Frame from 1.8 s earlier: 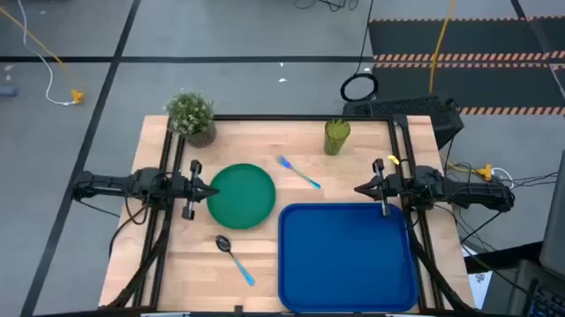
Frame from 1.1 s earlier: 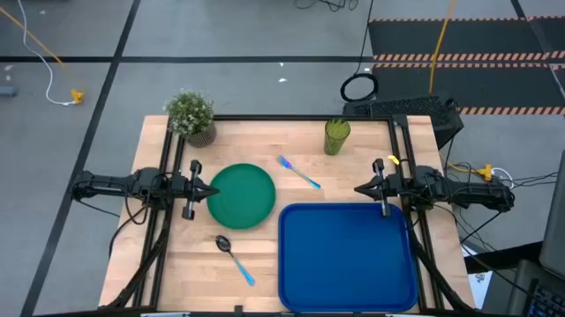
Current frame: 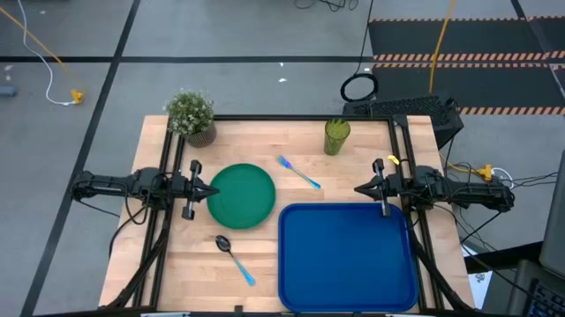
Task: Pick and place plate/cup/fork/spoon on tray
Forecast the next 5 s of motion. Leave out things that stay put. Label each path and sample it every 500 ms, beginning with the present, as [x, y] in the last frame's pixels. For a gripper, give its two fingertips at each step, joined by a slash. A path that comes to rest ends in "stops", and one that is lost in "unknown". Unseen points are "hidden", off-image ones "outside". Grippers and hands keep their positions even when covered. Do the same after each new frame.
robot's right gripper: [353, 191]/[353, 191] [353, 191]/[353, 191] [353, 191]/[353, 191] [353, 189]/[353, 189] [353, 186]/[353, 186] [354, 184]/[354, 184] [362, 171]/[362, 171] [366, 153]/[366, 153] [361, 142]/[361, 142] [358, 126]/[358, 126] [347, 127]/[347, 127]

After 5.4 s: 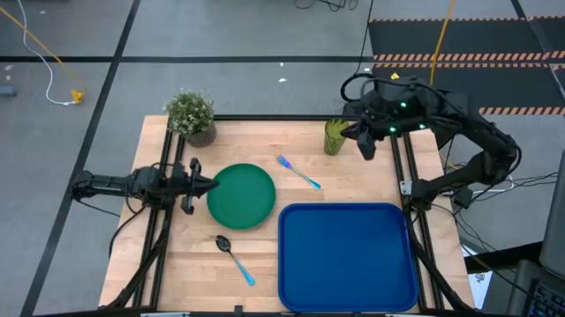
robot's left gripper: [219, 184]/[219, 184] [216, 164]/[216, 165] [231, 133]/[231, 133] [258, 133]/[258, 133] [263, 146]/[263, 146] stops
robot's right gripper: [340, 133]/[340, 133] [339, 121]/[339, 121] [339, 123]/[339, 123] [336, 139]/[336, 139] [337, 135]/[338, 133] [335, 138]/[337, 129] [334, 142]/[336, 134] stops

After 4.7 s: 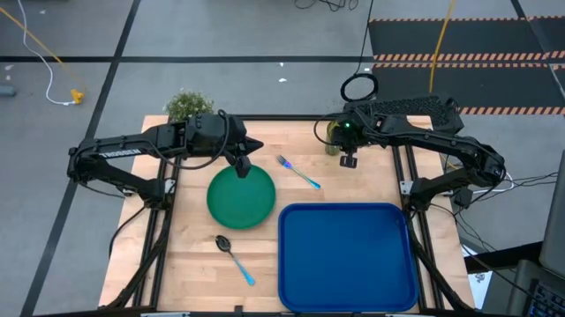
green translucent cup: [337, 137] [336, 138] [333, 139] [318, 148] [309, 174] [297, 195] [290, 206] [293, 207] [296, 208] stops
robot's left gripper: [262, 144]/[263, 145] [262, 144]/[263, 145] [263, 145]/[263, 146] [256, 154]/[256, 154] [241, 162]/[241, 162] [241, 177]/[242, 178] [237, 189]/[237, 189] [236, 191]/[236, 191] stops
robot's right gripper: [335, 141]/[336, 138] [335, 142]/[336, 138] [332, 146]/[332, 146] [317, 151]/[317, 151] [314, 178]/[314, 178] [303, 200]/[303, 200] [289, 215]/[289, 215] stops

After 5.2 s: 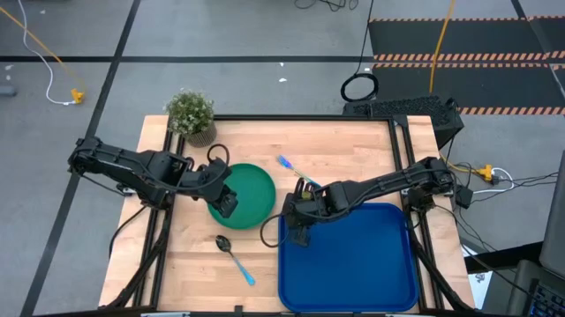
robot's left gripper: [235, 194]/[236, 195] [236, 192]/[236, 193] [236, 192]/[236, 193] [235, 200]/[235, 200] [235, 224]/[239, 233] [233, 235]/[237, 247] [240, 222]/[243, 234] [239, 221]/[239, 233] [238, 221]/[237, 233] [240, 227]/[240, 229] [234, 218]/[234, 219]
robot's right gripper: [293, 216]/[293, 216] [294, 218]/[295, 216] [290, 220]/[291, 215] [287, 221]/[291, 213] [289, 215]/[293, 204] [291, 213]/[295, 202] [294, 221]/[297, 209] [301, 218]/[303, 206] [304, 210]/[308, 198] [304, 208]/[307, 197] [303, 205]/[307, 193]

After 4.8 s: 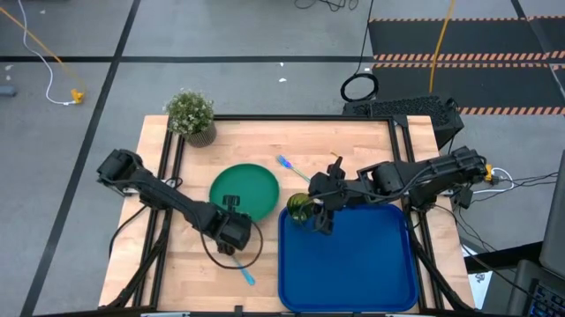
green round plate: [244, 194] [237, 184] [242, 158] [256, 151] [267, 157] [277, 163] [278, 165] [278, 167] [284, 167] [296, 167] [311, 170]
robot's left gripper: [237, 223]/[237, 223] [231, 211]/[231, 211] [235, 190]/[235, 191] [245, 187]/[245, 187] [258, 193]/[258, 193] [259, 195]/[259, 195] [259, 198]/[259, 198] [259, 198]/[259, 199] [262, 196]/[261, 197] [268, 178]/[267, 195] [270, 171]/[275, 192]
robot's right gripper: [304, 206]/[307, 194] [303, 205]/[307, 194] [303, 205]/[307, 194] [298, 195]/[300, 182] [300, 202]/[301, 188] [302, 199]/[302, 187] [302, 197]/[301, 188] [298, 198]/[297, 190] [298, 200]/[298, 199] [297, 197]/[297, 197] [306, 191]/[306, 191]

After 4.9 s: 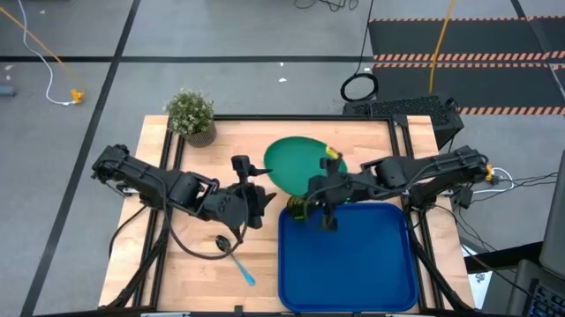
green round plate: [305, 168] [331, 179] [352, 196] [368, 223] [374, 243] [361, 254] [351, 256] [348, 254] [346, 253] [343, 250] [340, 248]
robot's left gripper: [271, 171]/[275, 193] [256, 159]/[265, 176] [239, 155]/[247, 170] [240, 166]/[249, 179] [242, 181]/[250, 193] stops
robot's right gripper: [302, 195]/[302, 195] [329, 197]/[329, 197] [352, 221]/[352, 221] [373, 249]/[373, 249] [371, 275]/[371, 275] [359, 287]/[359, 287] [346, 289]/[346, 289] [342, 291]/[342, 291] [341, 290]/[341, 288] [340, 288]/[340, 286] [337, 287]/[337, 281]

